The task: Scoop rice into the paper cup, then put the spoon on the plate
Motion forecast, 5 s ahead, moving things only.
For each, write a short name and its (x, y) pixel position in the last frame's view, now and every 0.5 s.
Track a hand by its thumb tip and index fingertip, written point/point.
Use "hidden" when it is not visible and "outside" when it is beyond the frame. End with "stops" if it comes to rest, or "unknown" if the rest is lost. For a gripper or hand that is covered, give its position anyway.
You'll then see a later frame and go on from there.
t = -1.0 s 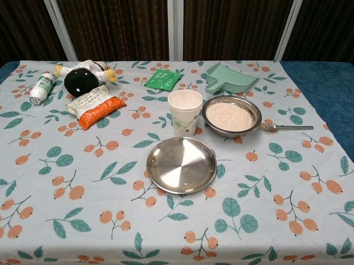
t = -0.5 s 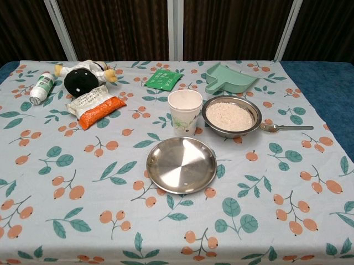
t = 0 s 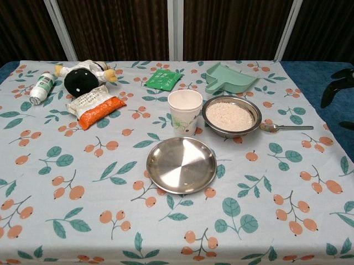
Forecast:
metal spoon: (284, 128) (284, 128) (284, 128) (284, 128) (287, 122) (283, 112) (261, 109) (241, 109) (233, 109) (246, 106) (244, 79)
five-fingered robot hand: (339, 124)/(322, 107) (304, 131)/(294, 120) (294, 131)/(287, 123) (294, 132)/(289, 125) (298, 126)/(293, 120) (297, 114)/(291, 109) (275, 107)/(269, 103) (254, 104)/(249, 102) (244, 107)/(238, 104) (260, 105)/(255, 102) (258, 80)/(252, 75)

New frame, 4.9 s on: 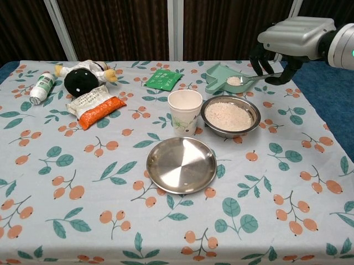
metal spoon: (252, 78) (211, 82) (195, 83) (193, 86) (197, 79) (201, 82) (201, 92) (185, 126) (179, 155) (180, 159) (180, 158)
five-fingered robot hand: (265, 80)/(261, 75) (226, 81)/(220, 77) (209, 73)/(203, 71) (204, 75)/(197, 74) (208, 67)/(201, 67) (214, 70)/(207, 68) (214, 87)/(207, 83) (200, 124)/(193, 118) (194, 148)/(179, 139) (211, 120)/(185, 102) outside

